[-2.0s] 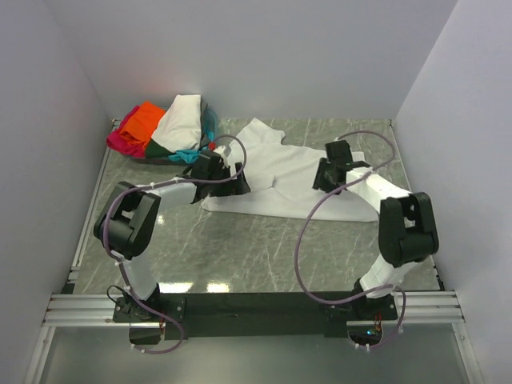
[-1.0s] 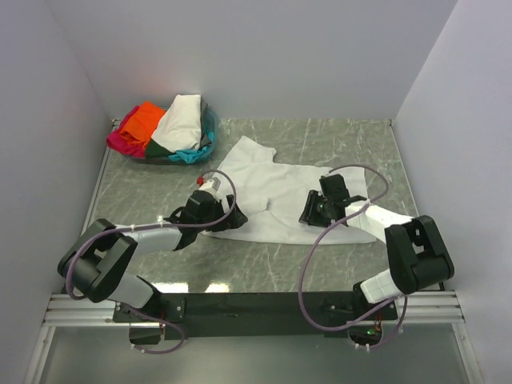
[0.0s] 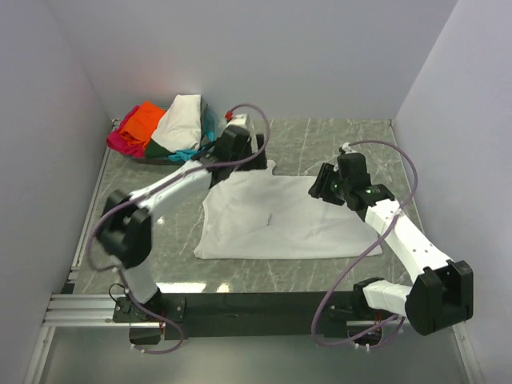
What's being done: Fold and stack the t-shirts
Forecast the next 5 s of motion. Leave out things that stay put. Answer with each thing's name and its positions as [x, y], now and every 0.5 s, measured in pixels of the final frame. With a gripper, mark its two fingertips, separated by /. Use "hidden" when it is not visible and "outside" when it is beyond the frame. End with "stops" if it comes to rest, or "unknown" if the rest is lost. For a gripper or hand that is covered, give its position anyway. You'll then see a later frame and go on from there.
robot's left gripper: [239, 162]/[265, 160] [230, 147]/[252, 145] [232, 153]/[251, 152] [236, 151]/[249, 150] [242, 150]/[242, 150] stops
robot's right gripper: [310, 191]/[322, 195] [316, 190]/[327, 194] [316, 192]/[326, 196] [315, 195]/[326, 199] [319, 194]/[329, 198] [351, 177]/[360, 183] [364, 176]/[373, 183] [366, 179]/[371, 183] [362, 175]/[368, 179] [362, 174]/[365, 176] [361, 177]/[361, 177]

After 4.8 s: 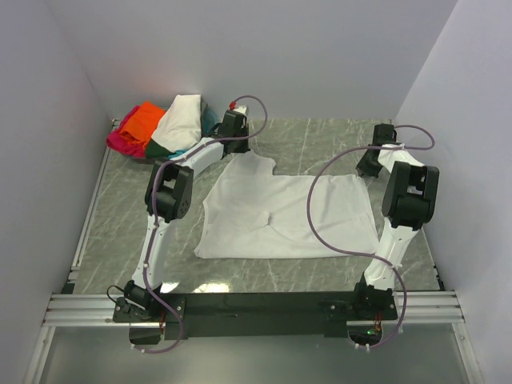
white t-shirt: [282, 213] [282, 213] [282, 215] [286, 221] [288, 225] stops
robot's left gripper: [247, 148]/[247, 148] [243, 147]/[243, 147] [231, 165]/[231, 165] [229, 183]/[229, 183] [224, 209]/[224, 209] [222, 224]/[222, 224] [219, 233]/[220, 233] [210, 234]/[231, 234] [211, 214]/[233, 211] stops
robot's right gripper: [361, 176]/[361, 176] [365, 172]/[365, 172] [365, 188]/[365, 188] [372, 199]/[372, 199] [375, 203]/[375, 203] [377, 206]/[377, 206] [378, 211]/[378, 211] [377, 202]/[391, 214] [293, 197]/[307, 199] [250, 194]/[261, 193] [247, 207]/[251, 207]

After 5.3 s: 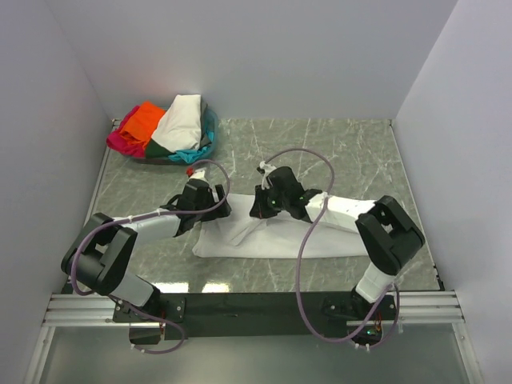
white t-shirt: [286, 227] [286, 227] [286, 227] [287, 227] [291, 224] [297, 219] stops
robot's left gripper: [209, 212]/[230, 208] [208, 212]/[229, 208] [206, 210]/[226, 206] [221, 216]/[241, 212] [231, 208]/[250, 204] [246, 184]/[265, 181] [237, 184]/[259, 182] [231, 195]/[253, 192] [236, 174]/[258, 171] [244, 160]/[264, 158] [244, 168]/[264, 166]
robot's right gripper: [250, 214]/[250, 214] [257, 230]/[258, 230] [260, 216]/[266, 215] [252, 223]/[258, 222] [264, 219]/[270, 219] [308, 216]/[318, 219] [314, 221]/[323, 224] [305, 227]/[314, 229] [284, 236]/[293, 237] [262, 228]/[273, 228] [297, 218]/[309, 220]

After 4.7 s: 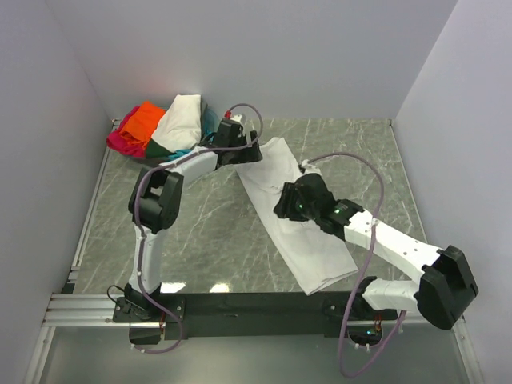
white t-shirt: [297, 215] [297, 215] [286, 207] [273, 198] [270, 195] [270, 195] [270, 195] [270, 195] [270, 195] [270, 196] [270, 202]
robot's left gripper: [242, 160]/[262, 158] [247, 177]/[267, 175] [250, 163]/[269, 161] [246, 150]/[263, 146] [244, 148]/[262, 144] [244, 181]/[265, 183] [228, 237]/[250, 238] [230, 255]/[251, 255] [242, 259]/[259, 260] [249, 263]/[251, 264] [250, 272]/[250, 272]
robot's right gripper: [275, 210]/[287, 211] [298, 223]/[311, 225] [287, 228]/[299, 230] [268, 218]/[279, 219] [265, 209]/[277, 211] [291, 223]/[304, 225] [298, 244]/[311, 247] [295, 253]/[308, 255] [294, 258]/[306, 260] [294, 259]/[301, 260] [300, 268]/[300, 268]

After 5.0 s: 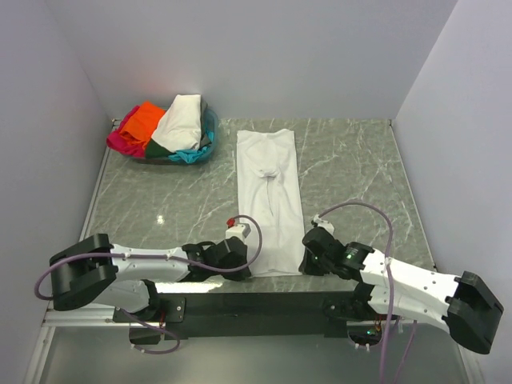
white t-shirt: [270, 203] [270, 217] [270, 207] [271, 197] [270, 191] [270, 187] [270, 185] [270, 185] [271, 185] [272, 190] [273, 204]
robot's left gripper: [250, 274]/[250, 274] [248, 289]/[248, 289] [252, 260]/[252, 260] [253, 214]/[253, 214] [248, 199]/[248, 199] [247, 194]/[247, 194] [238, 192]/[249, 190] [253, 185]/[274, 185] [269, 216]/[289, 218] [272, 222]/[291, 224] [271, 238]/[290, 240]
robot's right gripper: [300, 269]/[300, 269] [296, 288]/[296, 288] [293, 260]/[293, 260] [293, 221]/[293, 221] [293, 201]/[293, 201] [290, 190]/[290, 190] [292, 188]/[292, 188] [291, 181]/[304, 182] [289, 193]/[301, 194] [270, 200]/[280, 201] [267, 191]/[278, 192]

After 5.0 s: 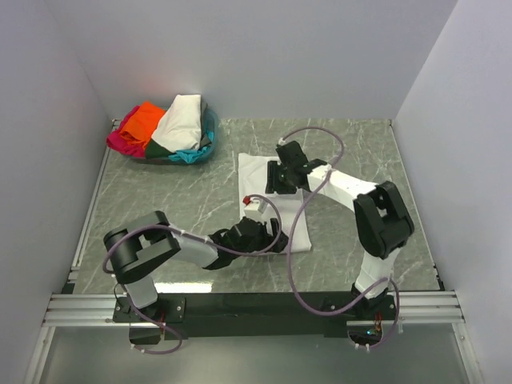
white t-shirt: [273, 204] [269, 213] [269, 213] [269, 213] [269, 213] [268, 215] [267, 230] [266, 251] [266, 257] [265, 243] [265, 238]
robot's left gripper: [271, 238]/[290, 240] [247, 236]/[271, 239] [218, 259]/[243, 258] [225, 254]/[246, 252] [230, 253]/[244, 252] [237, 257]/[237, 257] [239, 275]/[239, 275] [243, 300]/[243, 300] [243, 293]/[243, 293] [242, 264]/[242, 264] [235, 235]/[235, 235]
robot's right gripper: [267, 192]/[278, 192] [288, 212]/[300, 213] [289, 252]/[301, 253] [292, 263]/[305, 264] [288, 262]/[299, 264] [293, 263]/[294, 264] [298, 278]/[298, 278] [299, 295]/[299, 295] [299, 287]/[299, 287] [300, 251]/[300, 251] [296, 225]/[296, 225]

